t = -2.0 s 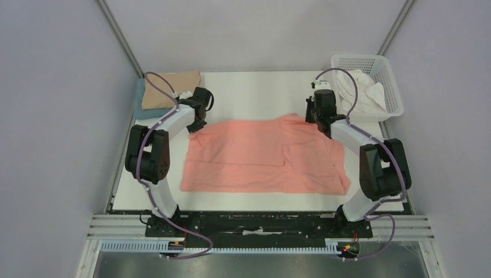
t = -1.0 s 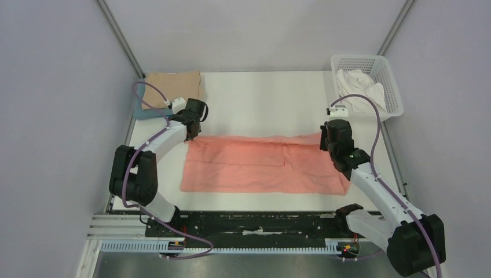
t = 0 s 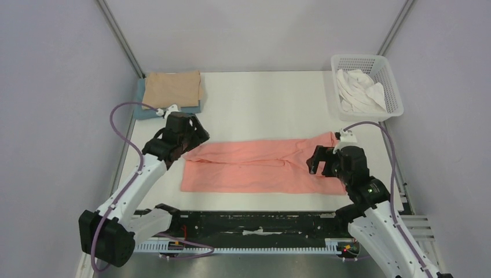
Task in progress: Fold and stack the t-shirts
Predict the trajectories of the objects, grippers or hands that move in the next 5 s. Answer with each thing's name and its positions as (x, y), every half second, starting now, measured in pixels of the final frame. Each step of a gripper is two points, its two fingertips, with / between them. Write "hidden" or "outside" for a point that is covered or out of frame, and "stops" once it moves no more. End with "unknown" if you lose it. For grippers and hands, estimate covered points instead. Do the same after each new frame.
salmon pink t-shirt: (265, 166) (265, 166) (265, 166) (264, 165) (260, 157) (256, 144) (254, 142) stops
robot's left gripper: (193, 143)/(208, 135) (197, 155)/(213, 147) (192, 162)/(208, 154) (191, 161)/(208, 153) (197, 166)/(213, 157) (229, 185)/(243, 178) (231, 206)/(249, 204) (204, 188)/(221, 182) (215, 193)/(222, 191) (218, 198)/(220, 198) (221, 196)/(221, 196)
robot's right gripper: (307, 161)/(328, 161) (293, 159)/(313, 159) (289, 171)/(306, 167) (293, 170)/(312, 168) (296, 146)/(315, 151) (268, 104)/(283, 107) (261, 96)/(276, 94) (256, 123)/(274, 115) (252, 195)/(266, 180) (250, 218)/(260, 199) (256, 209)/(263, 198)

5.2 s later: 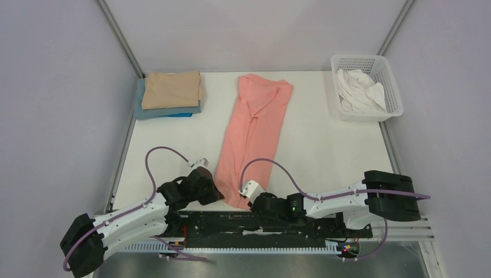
salmon pink t-shirt: (253, 141) (256, 143) (258, 127) (257, 123) (257, 120) (257, 120) (257, 120) (257, 120) (258, 119) (257, 124) (254, 140)
robot's left gripper: (222, 197)/(222, 197) (228, 201)/(228, 201) (234, 162)/(234, 162) (237, 130)/(237, 130) (241, 123)/(241, 123) (234, 122)/(246, 119) (221, 137)/(236, 133) (216, 155)/(226, 151) (228, 149)/(228, 149) (229, 151)/(229, 151) (226, 183)/(226, 183)
robot's right gripper: (258, 208)/(260, 205) (268, 208)/(269, 207) (264, 171)/(265, 170) (270, 145)/(272, 144) (273, 134)/(274, 133) (270, 133)/(281, 129) (271, 138)/(290, 133) (269, 164)/(286, 159) (268, 164)/(279, 161) (270, 161)/(271, 161) (272, 188)/(273, 188)

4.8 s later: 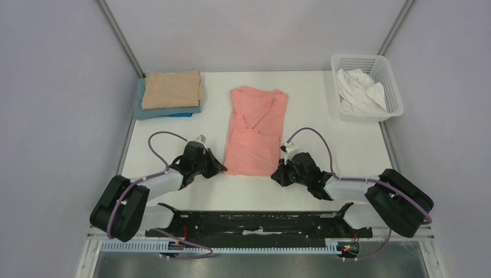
salmon pink t-shirt: (256, 131) (252, 149) (252, 143) (249, 141) (246, 143) (245, 145) (245, 143) (245, 141) (245, 141) (245, 141) (248, 163)
robot's left gripper: (226, 169)/(226, 169) (226, 189)/(226, 189) (227, 173)/(227, 173) (221, 154)/(221, 154) (214, 155)/(214, 155) (214, 135)/(214, 135) (217, 119)/(217, 119) (218, 118)/(223, 115) (225, 119)/(236, 111) (234, 128)/(244, 121) (229, 150)/(240, 145)
robot's right gripper: (272, 176)/(272, 176) (274, 200)/(274, 200) (270, 180)/(270, 180) (269, 157)/(269, 157) (270, 161)/(271, 161) (274, 145)/(274, 145) (273, 133)/(274, 133) (272, 128)/(275, 128) (264, 128)/(281, 125) (255, 140)/(269, 136) (258, 156)/(274, 150)

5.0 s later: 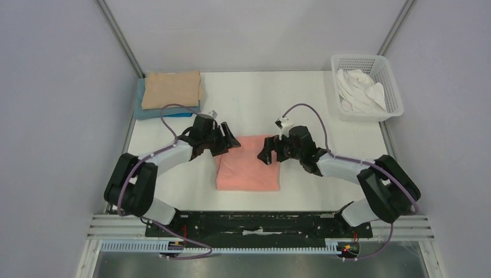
salmon pink t-shirt: (248, 164) (248, 164) (256, 162) (263, 158) (238, 131) (228, 120) (230, 114) (216, 89) (200, 78) (184, 77) (176, 81)
robot's left gripper: (228, 150)/(240, 144) (214, 164)/(228, 158) (232, 155)/(239, 153) (244, 144)/(244, 144) (222, 110)/(222, 110) (214, 107)/(214, 107) (216, 95)/(216, 95) (204, 68)/(204, 68) (192, 54)/(192, 54) (174, 53)/(174, 53) (159, 73)/(159, 73)
robot's right gripper: (259, 156)/(274, 149) (282, 152)/(301, 149) (289, 150)/(308, 148) (293, 149)/(313, 147) (298, 147)/(319, 146) (305, 145)/(327, 147) (307, 144)/(329, 146) (309, 146)/(331, 150) (314, 147)/(337, 152) (316, 147)/(339, 152) (318, 148)/(341, 153)

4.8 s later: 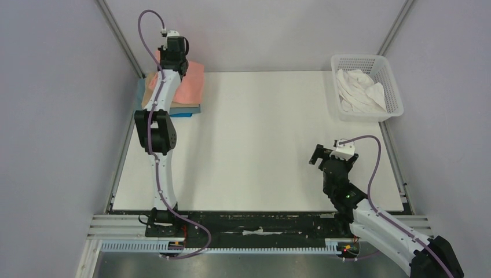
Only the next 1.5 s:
robot's left gripper: (163, 66)/(163, 66) (148, 76)/(163, 75) (178, 88)/(194, 82) (200, 149)/(216, 147)
robot's right gripper: (317, 148)/(340, 153) (319, 147)/(342, 153) (315, 145)/(337, 149) (307, 152)/(328, 153)

